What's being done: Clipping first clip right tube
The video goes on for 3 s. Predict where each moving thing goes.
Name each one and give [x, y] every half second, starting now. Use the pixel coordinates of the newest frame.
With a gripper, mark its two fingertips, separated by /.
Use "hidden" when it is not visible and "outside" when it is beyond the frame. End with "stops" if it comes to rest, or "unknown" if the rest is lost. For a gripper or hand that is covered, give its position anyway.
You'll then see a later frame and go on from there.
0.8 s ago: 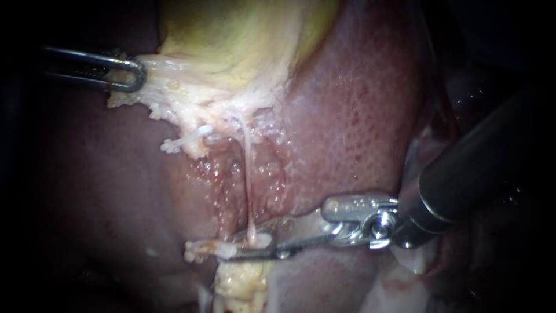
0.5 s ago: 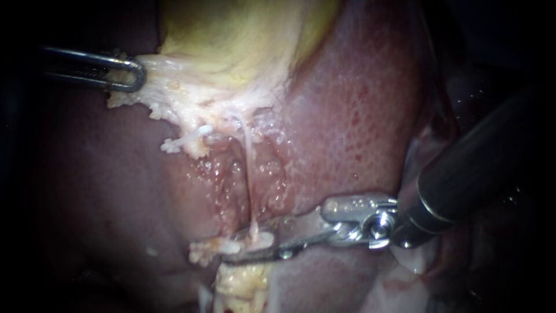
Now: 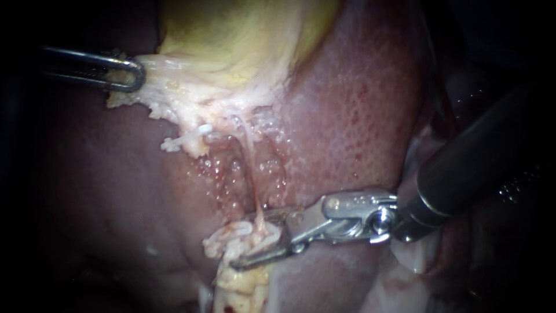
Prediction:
white surgical clip: [259, 237] [270, 222] [259, 226] [249, 231] [246, 237] [242, 237] [239, 239]
right gripper: [242, 219]/[234, 267] [247, 203]/[247, 249] [233, 208]/[234, 254] [220, 213]/[221, 259] [215, 220]/[219, 267] [211, 224]/[215, 262] [206, 237]/[209, 249]

